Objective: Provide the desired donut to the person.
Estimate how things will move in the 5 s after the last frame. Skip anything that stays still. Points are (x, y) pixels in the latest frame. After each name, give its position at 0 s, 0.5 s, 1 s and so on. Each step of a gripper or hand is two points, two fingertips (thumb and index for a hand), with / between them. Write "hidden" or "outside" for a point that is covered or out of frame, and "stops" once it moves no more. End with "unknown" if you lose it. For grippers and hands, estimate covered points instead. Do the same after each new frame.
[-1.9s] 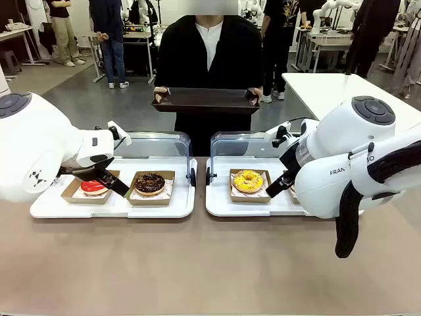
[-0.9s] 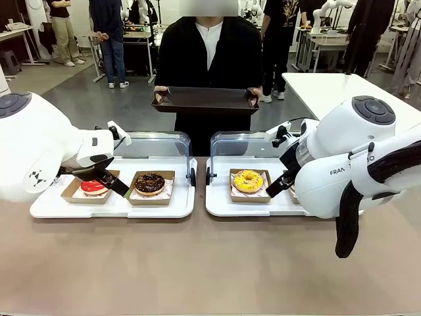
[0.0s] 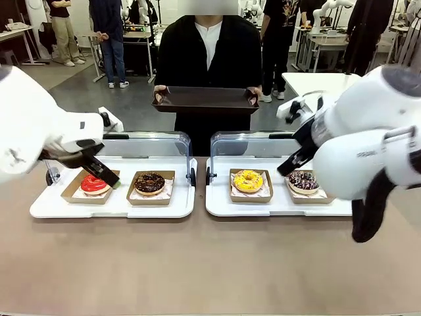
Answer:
dark brown serving tray: (206, 99) (207, 99) (207, 99) (207, 99) (207, 98) (206, 98) (205, 98) (204, 97) (201, 97) (197, 98) (194, 99)
hand on the left: (164, 88)/(159, 100) (166, 88)/(160, 100) (167, 87)/(160, 100) (166, 88)/(160, 99) (166, 87)/(160, 99) (167, 86)/(160, 98) (168, 87)/(160, 97) (166, 87)/(158, 96) (164, 87)/(155, 97) (162, 87)/(152, 99) (159, 88)/(149, 100)
hand on the right: (248, 88)/(253, 103) (249, 88)/(253, 102) (249, 89)/(254, 102) (249, 89)/(254, 102) (250, 89)/(254, 101) (250, 88)/(253, 101) (250, 89)/(253, 101) (251, 89)/(252, 104) (264, 77)/(268, 92) (249, 94)/(252, 112) (240, 104)/(241, 124)
robot's left gripper: (117, 187)/(96, 171) (77, 157)/(56, 139) (70, 142)/(46, 123) (71, 139)/(52, 123) (34, 122)/(48, 120) outside/(22, 128) outside outside outside stops
robot's right gripper: (304, 158)/(280, 173) (352, 121)/(323, 141) (365, 121)/(335, 141) (359, 123)/(332, 136) (376, 119)/(384, 115) (391, 127)/(409, 128) (404, 114)/outside (406, 119)/outside (404, 121)/outside stops

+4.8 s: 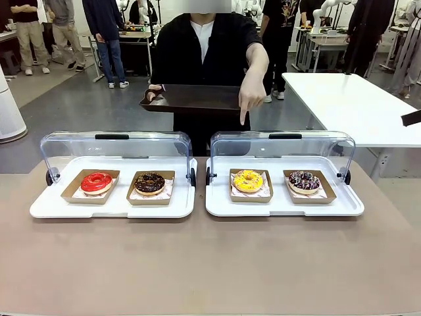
robot's right gripper: (403, 122)/outside (403, 122)/outside (403, 122)/outside (403, 122)/outside (403, 122)/outside (372, 124)/(390, 132) (304, 152)/(309, 164) (296, 184)/(302, 201) (296, 184)/(302, 200) (295, 181)/(301, 198) (279, 180)/(285, 202)

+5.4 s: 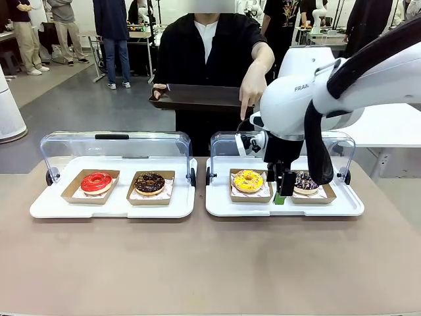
hand on the right: (240, 99)/(242, 120) (239, 99)/(241, 120) (241, 100)/(243, 120) (242, 100)/(245, 120) (243, 100)/(246, 121) (243, 101)/(246, 121) (243, 101)/(245, 122) (243, 101)/(245, 122) (242, 102)/(245, 122) (247, 92)/(249, 112) (252, 81)/(254, 98)
robot's right gripper: (270, 183)/(278, 204) (267, 187)/(273, 206) (266, 186)/(272, 206) (267, 185)/(271, 204) (265, 184)/(268, 204) (265, 186)/(268, 205) (262, 188)/(264, 206) (262, 198)/(263, 201) (262, 200)/(263, 202) (262, 201)/(262, 202) (263, 192)/(263, 192)

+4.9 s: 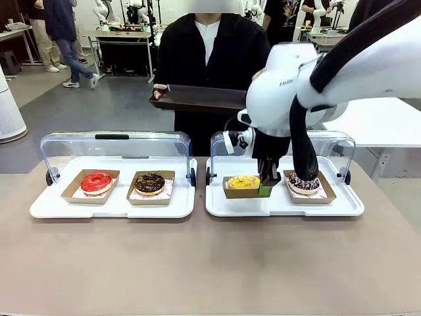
yellow donut in paper box: (247, 186) (247, 161) (236, 113) (229, 108) (226, 105) (226, 106) (226, 106) (226, 106) (231, 93) (237, 105) (234, 109)
dark brown serving tray: (201, 99) (201, 99) (200, 99) (201, 99) (201, 102) (200, 110) (199, 118) stops
hand on the left: (166, 87)/(157, 98) (164, 88)/(156, 99) (162, 91)/(154, 101) (160, 86)/(154, 101) (157, 86)/(151, 103) (152, 93)/(146, 109) (148, 99)/(141, 115) stops
hand on the right: (253, 79)/(255, 97) (249, 88)/(251, 102) (243, 90)/(249, 103) (246, 90)/(252, 102) (249, 91)/(255, 104) (251, 95)/(258, 111) (252, 99)/(261, 117) (251, 98)/(260, 117) (256, 98)/(260, 117) (261, 97)/(261, 116) (260, 98)/(261, 116)
robot's right gripper: (262, 196)/(262, 196) (265, 171)/(265, 171) (254, 120)/(254, 120) (241, 110)/(241, 110) (241, 109)/(241, 109) (241, 109)/(241, 109) (241, 109)/(241, 109) (241, 109)/(241, 109) (245, 96)/(246, 96) (252, 106)/(252, 106) (248, 112)/(248, 112)

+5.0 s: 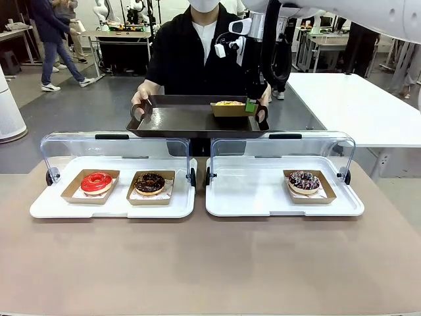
yellow donut in paper box: (234, 109) (234, 110) (234, 111) (232, 112) (231, 110) (231, 108) (233, 98) stops
dark brown serving tray: (197, 117) (199, 115) (198, 115) (197, 117) (197, 114) (197, 112) (202, 103) (207, 98) (208, 101) (208, 99) (209, 98)
hand on the left: (146, 97)/(141, 113) (147, 97)/(142, 112) (145, 97)/(141, 111) (143, 97)/(139, 113) (144, 97)/(140, 111) (145, 97)/(141, 109) (151, 91)/(148, 102) (159, 88)/(157, 99) (163, 90)/(160, 102) (153, 76)/(151, 91) (145, 65)/(142, 84)
hand on the right: (260, 98)/(261, 116) (259, 98)/(262, 115) (259, 97)/(261, 114) (257, 98)/(259, 115) (257, 96)/(259, 113) (257, 93)/(259, 111) (256, 87)/(259, 103) (254, 85)/(257, 99) (253, 90)/(256, 103) stops
robot's right gripper: (248, 112)/(248, 112) (244, 102)/(249, 111) (243, 101)/(247, 109) (243, 97)/(248, 106) (265, 58)/(273, 64) (344, 68)/(361, 73) (361, 91)/(378, 99) (367, 92)/(380, 102) (366, 92)/(379, 102) (367, 92)/(380, 102) (377, 94)/(392, 104)

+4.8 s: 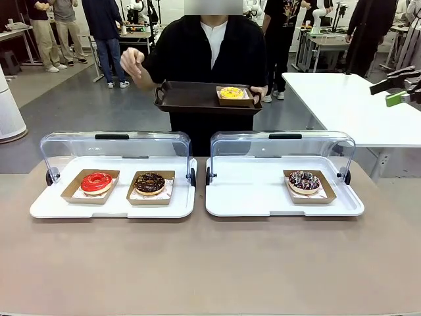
hand on the left: (141, 59)/(139, 76) (151, 74)/(147, 95) (150, 87)/(147, 109) (150, 100)/(147, 123) (148, 105)/(146, 127) (148, 103)/(147, 126) (153, 102)/(152, 124) stops
robot's left gripper: outside outside outside outside outside outside outside (32, 144)/(54, 122) (107, 173)/(121, 151) (132, 190)/(144, 168) (132, 190)/(144, 168)
robot's right gripper: (371, 92)/(386, 102) (377, 98)/(393, 108) stops

